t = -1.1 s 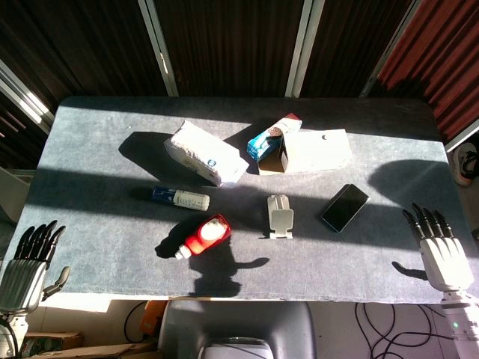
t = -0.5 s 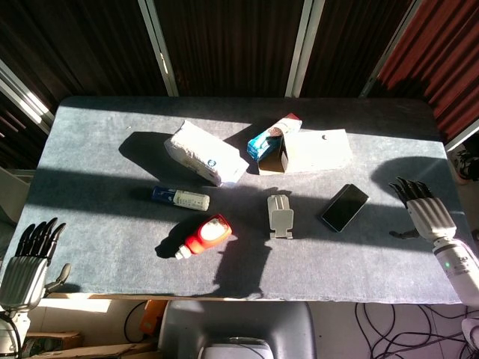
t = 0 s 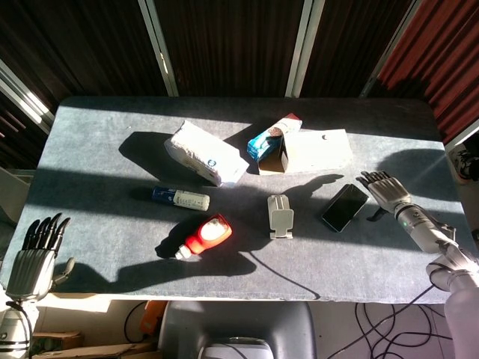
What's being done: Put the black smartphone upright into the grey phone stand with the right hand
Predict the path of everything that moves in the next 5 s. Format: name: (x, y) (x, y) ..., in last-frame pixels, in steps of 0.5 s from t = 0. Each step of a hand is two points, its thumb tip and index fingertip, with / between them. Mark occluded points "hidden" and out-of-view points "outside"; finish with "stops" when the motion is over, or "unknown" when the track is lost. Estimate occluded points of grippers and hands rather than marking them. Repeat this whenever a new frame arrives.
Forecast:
black smartphone: (345, 208) (345, 208) (347, 225) (345, 230) (345, 232) (344, 234) (343, 235) (342, 237) (341, 234) (336, 222) (319, 204)
left robot hand: (73, 258)/(70, 218) (73, 258)/(70, 217) (69, 260)/(64, 219) (67, 260)/(63, 219) (69, 260)/(65, 220) (68, 261)/(63, 220) (67, 261)/(62, 220) (66, 261)/(61, 220) (65, 261)/(60, 220) stops
right robot hand: (367, 218)/(356, 178) (352, 220)/(345, 184) (370, 243)/(355, 205) (363, 247)/(346, 207) (356, 243)/(343, 201) (352, 244)/(340, 210) (350, 245)/(339, 215) (348, 247)/(339, 218) (347, 245)/(338, 217) (345, 234)/(332, 208) (328, 218)/(309, 198)

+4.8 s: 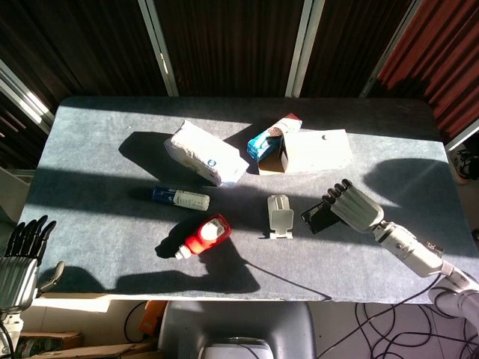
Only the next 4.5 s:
black smartphone: (330, 212) (303, 194) (292, 203) (288, 212) stops
right robot hand: (343, 223)/(324, 200) (305, 210)/(285, 195) (298, 213)/(273, 200) (297, 221)/(270, 206) (296, 222)/(269, 207) (296, 221)/(266, 203) (294, 221)/(259, 205) (295, 224)/(261, 207) (338, 236)/(332, 203) (399, 248)/(426, 199)

